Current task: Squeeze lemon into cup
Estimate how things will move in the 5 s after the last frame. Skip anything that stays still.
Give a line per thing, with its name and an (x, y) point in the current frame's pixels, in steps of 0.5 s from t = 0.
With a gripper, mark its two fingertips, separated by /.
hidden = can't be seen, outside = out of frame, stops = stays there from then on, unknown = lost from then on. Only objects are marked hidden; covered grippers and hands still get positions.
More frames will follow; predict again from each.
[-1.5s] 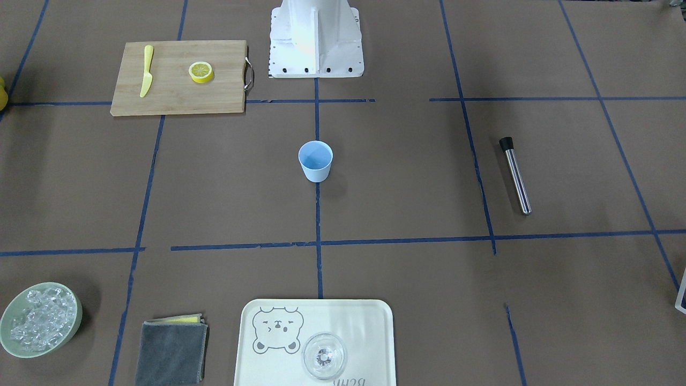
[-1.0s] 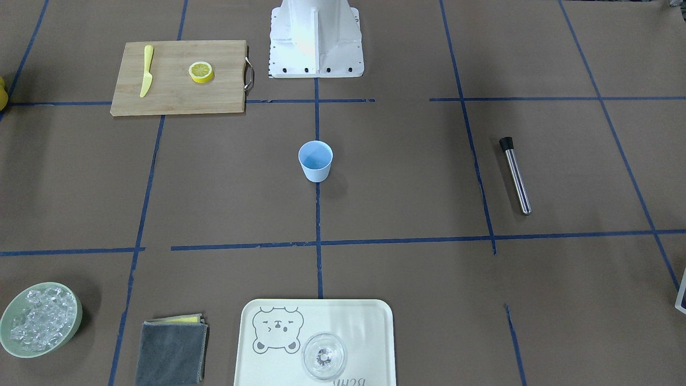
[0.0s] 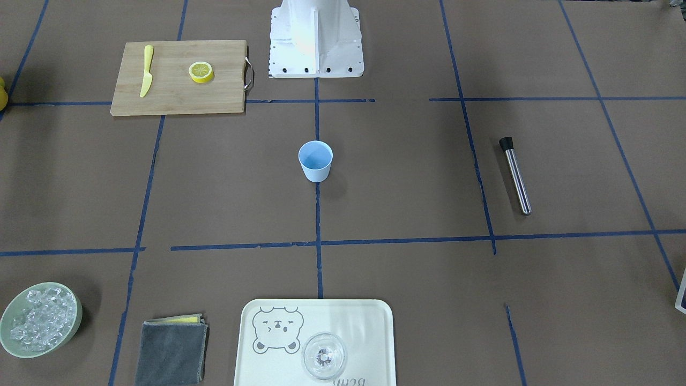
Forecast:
robot's right gripper: outside (13, 128)/outside (124, 109)/(90, 116) (189, 83)/(158, 85) (206, 64)/(175, 63) (219, 70)/(189, 68) (218, 73)/(187, 71) stops

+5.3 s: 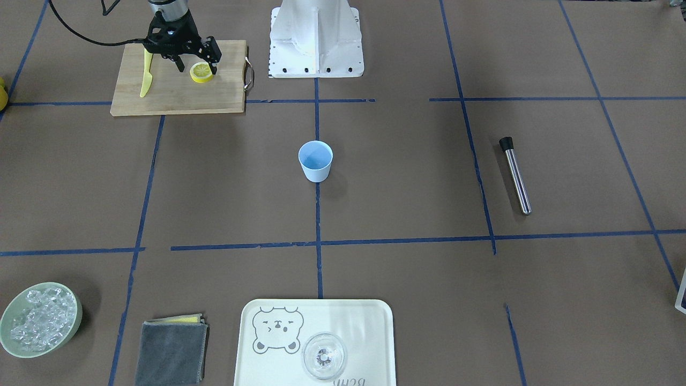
lemon slices: (200, 71) (199, 71) (198, 72) (195, 70) (191, 68) (195, 68) (201, 69) (206, 70) (236, 85) (273, 104) (295, 125)
robot's right gripper: (213, 73)/(184, 71) (210, 74)/(189, 73) (210, 74)/(190, 73) (206, 72)/(191, 71) (201, 69)/(186, 68) (198, 64)/(182, 63) (201, 60)/(185, 59) (211, 65)/(196, 64) (249, 84)/(233, 83) (284, 100)/(266, 99) (310, 123)/(293, 121)

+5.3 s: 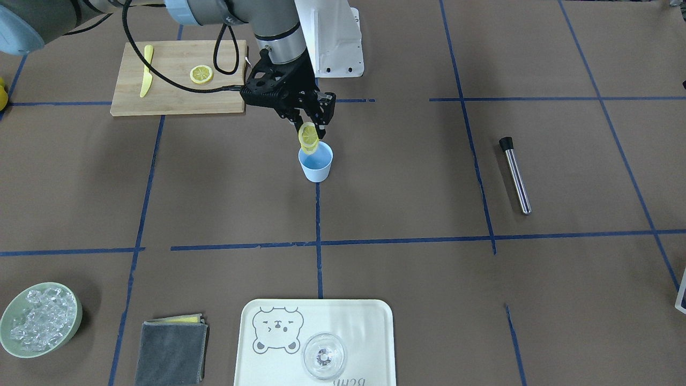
lemon slices: (309, 137) (311, 146) (314, 154) (317, 162) stops
steel muddler with black tip: (516, 175) (516, 175) (516, 175) (516, 175) (516, 175) (516, 175) (516, 175) (516, 175) (514, 175) (489, 167) (451, 154)
robot's left gripper: outside/(685, 89) outside/(685, 88) outside/(683, 86) outside/(684, 85) outside/(660, 109) (616, 171)/(578, 162) (547, 193)/(514, 191) (537, 193)/(509, 194) (532, 194)/(509, 195) (521, 200)/(510, 201) (491, 184)/(479, 183)
robot's right gripper: (320, 135)/(302, 133) (326, 148)/(308, 145) (325, 147)/(302, 143) (328, 145)/(298, 140) (300, 129)/(266, 125) (228, 127)/(191, 125) (176, 133)/(138, 133) (164, 134)/(126, 135) (163, 135)/(125, 136) stops

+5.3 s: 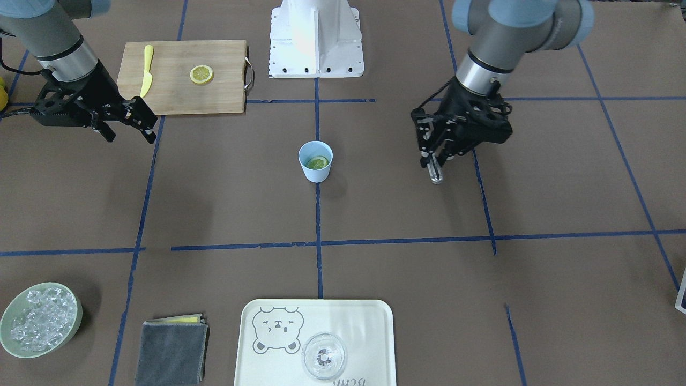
steel muddler with black tip: (428, 147) (388, 138) (349, 130) (330, 134) (323, 138) (321, 141) (320, 145) (321, 142) (323, 132) (325, 123) (383, 135)
robot's left gripper: (436, 168)/(423, 167) (373, 162)/(360, 158) (348, 149)/(333, 144) (337, 137)/(322, 133) (327, 146)/(313, 142) (325, 150)/(312, 147) (323, 149)/(311, 146) (320, 144)/(307, 141) (312, 122)/(298, 117) (319, 123)/(305, 116) (392, 161)/(379, 155)
robot's right gripper: (152, 141)/(115, 139) (147, 143)/(109, 141) (145, 142)/(107, 140) (126, 141)/(88, 139) (107, 141)/(68, 140) (104, 142)/(64, 141) stops

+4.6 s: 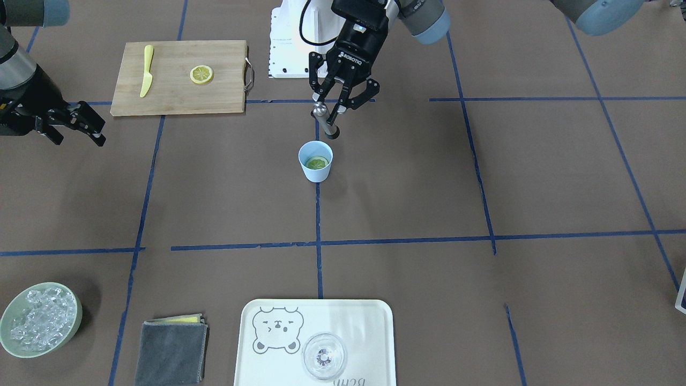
steel muddler with black tip: (326, 121) (398, 139) (469, 156) (504, 149) (519, 155) (534, 161) (548, 167) (548, 169) stops
robot's left gripper: (328, 127)/(314, 121) (410, 165)/(397, 159) (473, 172)/(460, 167) (505, 167)/(495, 163) (542, 182)/(531, 181) (558, 188)/(547, 188) (558, 188)/(547, 189) (556, 189)/(545, 190) (553, 191)/(541, 191) (562, 190)/(536, 190) (603, 177)/(564, 174)
robot's right gripper: (102, 143)/(63, 142) (101, 144)/(62, 142) (100, 144)/(60, 142) (100, 144)/(61, 142) (99, 143)/(60, 141) (100, 143)/(60, 141) (100, 143)/(60, 141) (100, 142)/(60, 140) (100, 143)/(61, 141) (100, 142)/(61, 140) (79, 145)/(39, 144)

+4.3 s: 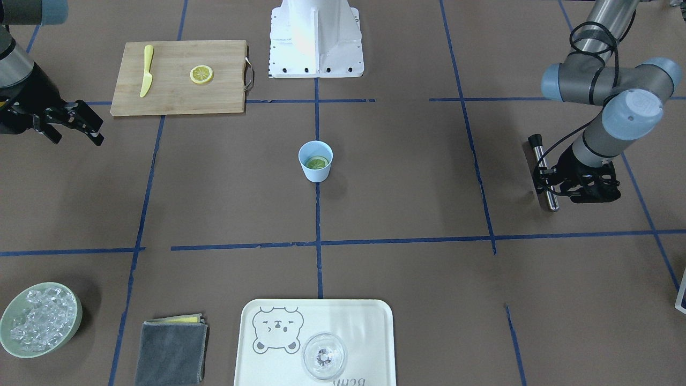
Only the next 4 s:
robot's left gripper: (558, 190)/(538, 191) (578, 183)/(541, 181) (681, 158)/(638, 150) outside outside outside outside outside outside
robot's right gripper: (100, 142)/(61, 140) (94, 143)/(55, 142) (21, 148)/outside outside outside outside outside outside outside

